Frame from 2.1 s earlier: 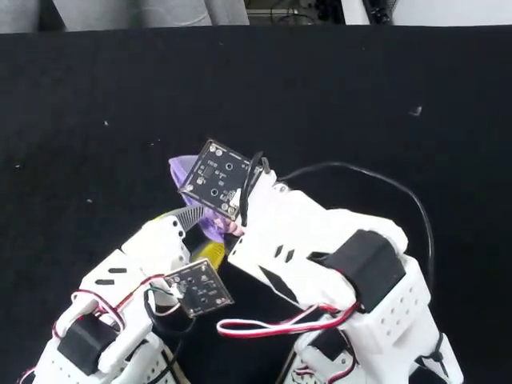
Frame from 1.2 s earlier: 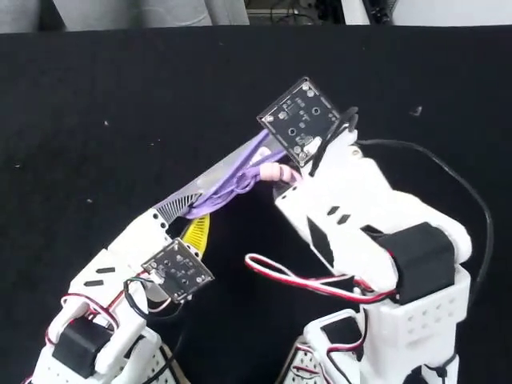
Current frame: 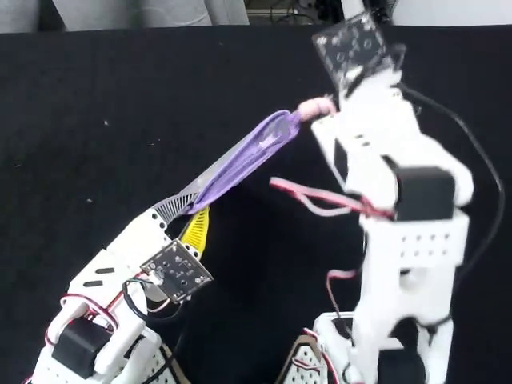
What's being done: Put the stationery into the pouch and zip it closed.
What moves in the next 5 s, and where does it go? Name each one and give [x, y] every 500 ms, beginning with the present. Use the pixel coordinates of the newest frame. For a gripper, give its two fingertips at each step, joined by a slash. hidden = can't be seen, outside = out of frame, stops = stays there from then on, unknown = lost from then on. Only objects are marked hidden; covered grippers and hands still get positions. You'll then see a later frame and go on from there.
clear pouch with purple zipper: [238, 165] [263, 167] [287, 169] [293, 175] [270, 189] [248, 203] [238, 208] stops
left gripper: [203, 191]/[209, 198] [189, 187]/[214, 208] [174, 184]/[220, 217] [155, 180]/[215, 217] [130, 178]/[195, 205] [104, 175]/[175, 192] [92, 193]/[166, 207] [90, 217]/[98, 218] [103, 227]/[110, 228] [110, 242]/[117, 244] [106, 253]/[112, 255]
right gripper: [324, 111]/[332, 106] [337, 96]/[345, 93] [350, 81]/[358, 79] [346, 79]/[357, 77] [317, 97]/[332, 92] [288, 115]/[308, 108] [298, 122]/[324, 112] [361, 174]/[384, 170] [345, 200]/[359, 196] [332, 224]/[340, 221] [347, 240]/[354, 239]

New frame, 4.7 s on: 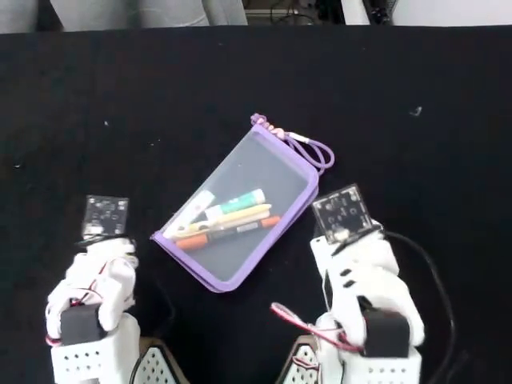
left gripper: [111, 250]/[118, 251] [102, 256]/[109, 257] stops
right gripper: [326, 234]/[334, 231] [360, 244]/[367, 244] [357, 249]/[364, 249] [354, 255]/[362, 254] stops

